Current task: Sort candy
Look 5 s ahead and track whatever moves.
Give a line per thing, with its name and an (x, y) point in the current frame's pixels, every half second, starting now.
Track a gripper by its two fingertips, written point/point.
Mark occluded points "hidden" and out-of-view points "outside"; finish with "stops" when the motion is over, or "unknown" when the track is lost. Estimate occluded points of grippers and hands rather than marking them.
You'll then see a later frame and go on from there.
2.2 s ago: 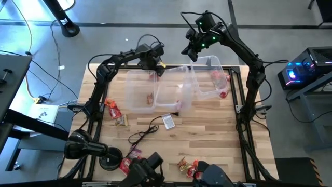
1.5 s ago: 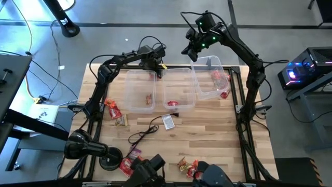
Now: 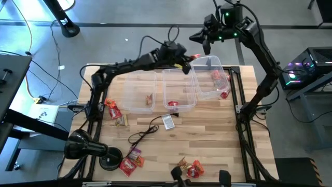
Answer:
clear plastic container: (179, 89) (179, 89) (179, 89) (179, 89) (179, 89) (179, 89) (179, 89) (179, 89) (178, 89) (170, 90) (166, 90)
clear plastic container: (209, 77) (209, 77) (209, 77) (209, 77) (209, 77) (209, 77) (209, 77) (209, 77) (207, 78) (200, 82) (197, 84)
red candy packet: (173, 103) (173, 103) (173, 103) (173, 103) (173, 103) (173, 103) (173, 103) (173, 103) (173, 103) (166, 104) (162, 105)
orange and white candy: (196, 56) (200, 74) (202, 81) (202, 82) (202, 82) (202, 82) (202, 82) (202, 82) (201, 83) (195, 86) (192, 88)
robot's left gripper: (192, 58)/(192, 59) (203, 62)/(206, 67) (183, 60)/(186, 65) (154, 67)/(159, 71) (137, 66)/(142, 70) (130, 64)/(135, 69) (133, 59)/(138, 63) (136, 60)/(141, 64) (137, 60)/(141, 65) (136, 61)/(141, 66) (135, 63)/(140, 68)
robot's right gripper: (190, 39)/(190, 39) (189, 41)/(189, 41) (190, 43)/(190, 43) (186, 46)/(186, 46) (213, 41)/(213, 40) (230, 59)/(234, 59) (230, 66)/(230, 66) (228, 65)/(228, 65) (222, 74)/(222, 74) (212, 81)/(212, 81) (217, 69)/(217, 69)

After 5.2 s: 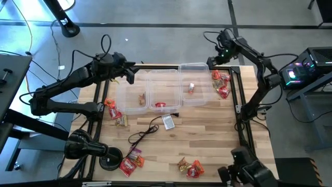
orange candy packet: (215, 75) (215, 75) (217, 76) (217, 62) hidden (198, 95) (197, 92) stops
robot's right gripper: (217, 64)/(219, 64) (212, 70)/(219, 70) (214, 75)/(216, 75) (213, 54)/(214, 54) (197, 72)/(198, 72) (201, 69)/(207, 67) (219, 66)/(225, 68) (214, 71)/(220, 72) (219, 73)/(222, 75) (222, 73)/(225, 74) (220, 78)/(223, 79)

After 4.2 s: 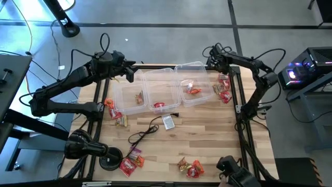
red-orange candy packet: (224, 77) hidden hidden hidden (196, 77) (195, 83) (194, 92) stops
gold candy packet: (218, 89) (219, 89) (219, 89) (219, 89) (219, 89) (219, 89) (219, 89) (219, 89) (218, 89) (217, 89) (194, 74)
robot's left gripper: (136, 62)/(140, 66) (135, 64)/(140, 69) (135, 66)/(139, 71) (135, 65)/(139, 70) (134, 63)/(139, 68) (134, 63)/(139, 67) (135, 64)/(140, 68) (140, 66)/(144, 71) (139, 62)/(142, 67) (139, 62)/(142, 67) (131, 50)/(135, 55)
robot's right gripper: (219, 70)/(222, 72) (221, 74)/(224, 76) (220, 78)/(222, 79) (218, 67)/(219, 67) (201, 67)/(201, 67) (193, 85)/(195, 84) (204, 67)/(210, 66) (220, 77)/(225, 80) (222, 88)/(226, 91) (219, 85)/(219, 86) (215, 57)/(215, 57)

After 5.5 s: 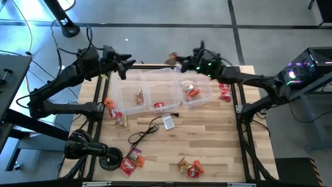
gold candy packet: (172, 59) (147, 76) (150, 68) (146, 70) (140, 66) hidden (134, 90) stops
robot's left gripper: (131, 56)/(135, 60) (141, 73)/(145, 76) (142, 69)/(145, 72) (148, 69)/(151, 72) (140, 67)/(140, 67) (118, 84)/(118, 84) (122, 84)/(128, 86) (119, 80)/(126, 83) (120, 82)/(127, 85) stops
robot's right gripper: (175, 57)/(175, 57) (150, 71)/(150, 71) (151, 65)/(151, 65) (149, 68)/(149, 68) (154, 61)/(155, 59) (161, 60)/(164, 56) (183, 63)/(187, 58) (216, 70)/(223, 70) (220, 76)/(226, 77) (222, 82)/(226, 84) (221, 87)/(222, 87)

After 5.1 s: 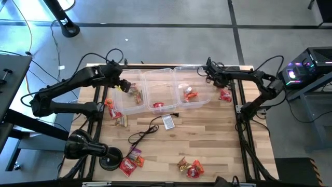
red candy packet: hidden (206, 53) (177, 64) (163, 89) (164, 100) stops
red candy packet: (225, 96) (225, 96) (225, 96) (225, 96) (225, 96) (225, 96) (225, 96) (220, 88) (208, 78) (183, 84) (158, 90)
robot's left gripper: (121, 82)/(128, 84) (121, 71)/(127, 73) (126, 66)/(132, 69) (132, 69)/(137, 71) (132, 69)/(137, 72) (132, 69)/(137, 72) (134, 71)/(138, 74) (134, 71)/(138, 74) (135, 66)/(140, 69) (139, 60)/(143, 64) (139, 59)/(142, 64)
robot's right gripper: (219, 84)/(219, 85) (214, 59)/(214, 59) (173, 71)/(173, 71) (162, 84)/(164, 81) (186, 85)/(189, 79) (224, 83)/(231, 83) (225, 95)/(231, 98) (225, 97)/(227, 98) (217, 64)/(217, 64) (171, 70)/(171, 70) (155, 82)/(157, 79)

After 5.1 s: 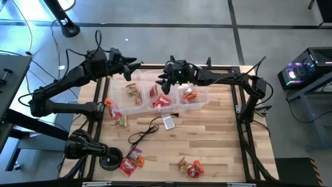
clear plastic container: (128, 92) (128, 92) (129, 92) (135, 91) (144, 89) (147, 88) stops
clear plastic container: (160, 90) (160, 90) (161, 90) (167, 90) (177, 90) stops
clear plastic container: (191, 88) (191, 88) (192, 88) (198, 88) (209, 90) stops
gold candy packet: (137, 98) (137, 98) (138, 98) (142, 97) (152, 96) stops
red candy packet: (157, 105) (157, 105) (158, 105) (163, 104) (172, 103) stops
orange and white candy: (187, 92) (187, 92) (188, 92) (194, 93) (204, 95) stops
orange candy packet: (191, 97) (191, 97) (192, 97) (197, 97) (207, 99) stops
red-orange candy packet: (192, 96) (192, 96) (193, 96) (198, 96) (208, 98) stops
gold candy packet: (132, 89) (132, 90) (133, 90) (138, 88) (150, 87) (152, 86) stops
red candy packet: (163, 100) (163, 100) (164, 100) (170, 100) (179, 101) stops
red candy packet: (154, 91) (157, 93) (158, 93) (164, 92) (173, 92) stops
robot's left gripper: (137, 59)/(141, 64) (124, 81)/(128, 83) (137, 87)/(137, 87) (149, 85)/(149, 85) (159, 85)/(159, 85) (140, 77)/(140, 77) (111, 93)/(115, 96) (108, 101)/(113, 107) (108, 100)/(115, 104) (110, 94)/(117, 98) (104, 94)/(111, 98)
robot's right gripper: (156, 81)/(158, 77) (164, 71)/(167, 65) (176, 60)/(179, 53) (193, 55)/(197, 49) (200, 53)/(205, 47) (198, 53)/(203, 47) (189, 62)/(192, 56) (187, 63)/(191, 57) stops

